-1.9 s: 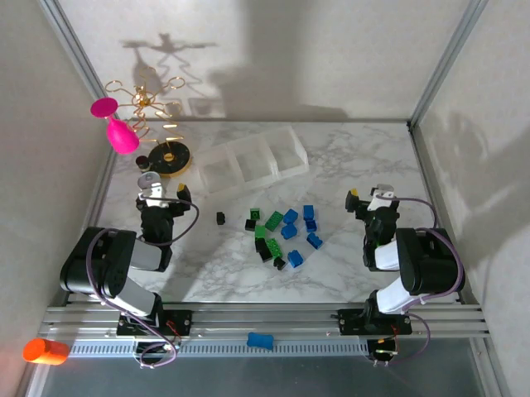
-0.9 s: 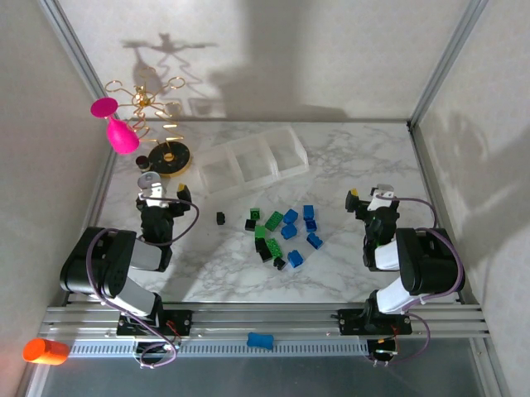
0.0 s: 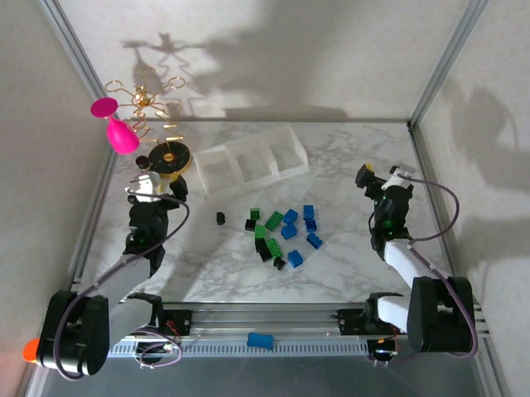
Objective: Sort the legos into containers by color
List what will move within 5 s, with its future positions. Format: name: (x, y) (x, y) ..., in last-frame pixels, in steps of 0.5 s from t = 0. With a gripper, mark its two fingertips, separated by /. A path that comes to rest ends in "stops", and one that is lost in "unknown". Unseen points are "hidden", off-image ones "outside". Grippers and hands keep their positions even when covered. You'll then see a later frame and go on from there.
robot's left gripper: (145, 181)/(174, 174) (151, 183)/(174, 169) (183, 203)/(208, 192) (209, 210)/(232, 206) (211, 216)/(229, 214) (216, 219)/(224, 219) (218, 216)/(224, 215) (217, 176)/(224, 175) (213, 171)/(219, 170) (211, 164)/(221, 162) (216, 169)/(226, 167)
robot's right gripper: (369, 166)/(396, 177) (354, 174)/(378, 186) (314, 196)/(338, 201) (282, 217)/(306, 217) (272, 214)/(297, 213) (271, 214)/(297, 214) (271, 214)/(296, 213) (265, 202)/(290, 201) (262, 198)/(287, 198) (264, 197)/(289, 197) (267, 200)/(293, 200)

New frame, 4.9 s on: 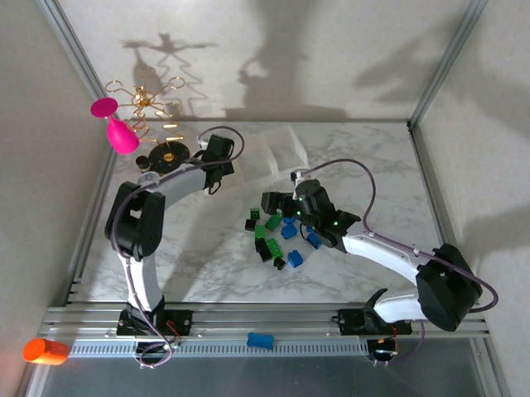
square black lego brick: (250, 225) hidden hidden hidden hidden hidden hidden hidden hidden hidden (224, 170)
robot's left gripper: (213, 165)/(223, 162) (232, 193)/(242, 192) (241, 210)/(254, 211) (244, 219)/(259, 220) (235, 224)/(250, 225) (238, 225)/(248, 226) (233, 219)/(243, 219) (216, 169)/(225, 167) (214, 165)/(225, 163) (211, 161)/(225, 159) (215, 187)/(229, 185)
robot's right gripper: (265, 196)/(291, 196) (269, 206)/(295, 206) (270, 213)/(296, 214) (273, 212)/(299, 214) (273, 213)/(299, 215) (273, 213)/(298, 215) (270, 213)/(295, 213) (261, 209)/(285, 209) (260, 209)/(283, 209) (260, 205)/(284, 205) (266, 211)/(291, 211)

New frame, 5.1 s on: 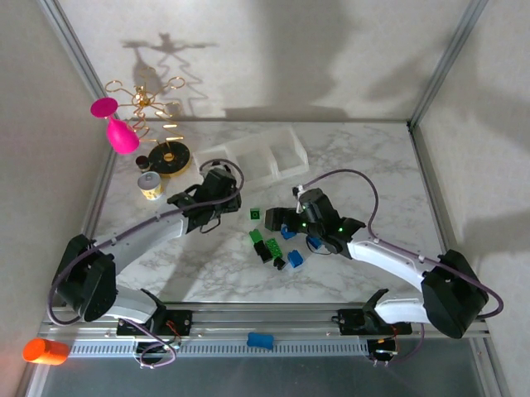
square black lego brick: (260, 246) hidden hidden hidden hidden hidden hidden hidden hidden (218, 186) hidden
square black lego brick: (265, 255) (265, 255) hidden hidden hidden (253, 259) stops
robot's left gripper: (220, 198)/(234, 196) (240, 230)/(256, 229) (247, 249)/(266, 248) (247, 248)/(265, 246) (241, 249)/(258, 247) (246, 247)/(259, 246) (247, 245)/(256, 245) (237, 221)/(246, 220) (223, 164)/(231, 162) (214, 164)/(224, 161) (213, 163)/(226, 159)
robot's right gripper: (268, 216)/(293, 216) (282, 228)/(307, 229) (288, 227)/(313, 230) (289, 226)/(314, 230) (287, 227)/(312, 231) (287, 227)/(311, 231) (286, 227)/(311, 230) (281, 220)/(305, 221) (274, 208)/(296, 209) (275, 205)/(299, 206) (276, 205)/(300, 206)

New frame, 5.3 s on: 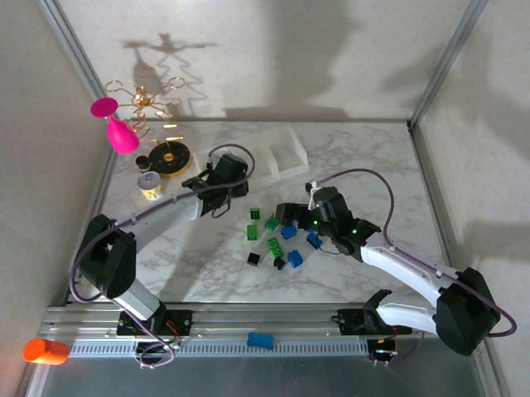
square black lego brick: (253, 259) (253, 259) hidden hidden hidden hidden hidden hidden hidden (214, 178) (214, 178)
robot's left gripper: (225, 184)/(241, 181) (242, 228)/(259, 228) (245, 254)/(262, 256) (248, 256)/(258, 258) (245, 249)/(254, 250) (221, 182)/(231, 180) (214, 164)/(223, 162) (212, 162)/(226, 160) (218, 169)/(233, 166) (248, 230)/(265, 229) (264, 259)/(281, 260)
robot's right gripper: (279, 210)/(303, 211) (284, 229)/(308, 230) (288, 232)/(312, 233) (288, 231)/(312, 233) (287, 231)/(311, 232) (274, 217)/(297, 218) (267, 209)/(289, 210) (266, 207)/(288, 208) (275, 207)/(298, 209) (289, 225)/(313, 229) (300, 226)/(324, 232)

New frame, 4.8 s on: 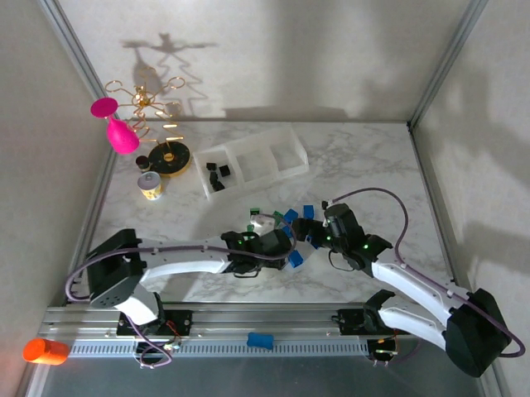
small black lego brick: (279, 263) hidden hidden hidden hidden hidden hidden hidden hidden hidden (222, 164)
robot's left gripper: (261, 249)/(278, 250) (272, 258)/(289, 260) (275, 260)/(292, 262) (282, 261)/(299, 265) (286, 263)/(301, 269) (288, 264)/(299, 268) (279, 244)/(290, 247) (228, 179)/(239, 177) (212, 163)/(223, 161) (210, 163)/(224, 160) (226, 187)/(241, 186)
robot's right gripper: (295, 226)/(319, 231) (301, 225)/(325, 232) (302, 225)/(326, 231) (304, 226)/(329, 232) (312, 226)/(337, 234) (315, 226)/(340, 235) (310, 222)/(334, 228) (293, 204)/(316, 206) (290, 202)/(313, 204) (290, 202)/(313, 205) (286, 211)/(308, 213)

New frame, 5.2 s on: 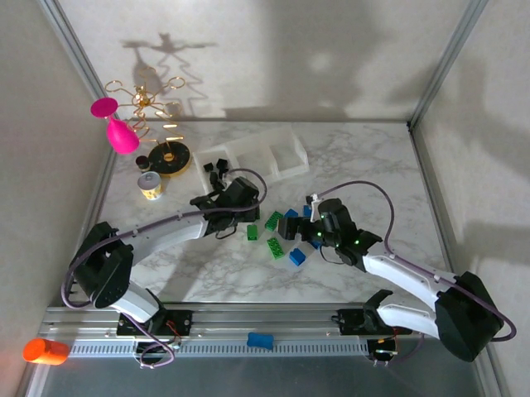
square green lego brick: (252, 232) hidden hidden hidden hidden hidden hidden hidden hidden (246, 160) (246, 160)
robot's left gripper: (236, 206)/(253, 206) (247, 226)/(264, 227) (246, 232)/(258, 232) (247, 230)/(256, 230) (246, 197)/(255, 196) (238, 161)/(247, 159) (245, 149)/(254, 147) (247, 151)/(259, 149) (243, 171)/(256, 169) (241, 205)/(255, 204) (247, 213)/(260, 212)
robot's right gripper: (279, 224)/(302, 223) (276, 240)/(299, 237) (278, 238)/(301, 235) (278, 237)/(301, 235) (273, 216)/(298, 214) (272, 198)/(297, 198) (271, 193)/(296, 194) (273, 192)/(297, 192) (275, 200)/(299, 200) (280, 221)/(304, 221) (280, 221)/(303, 222)

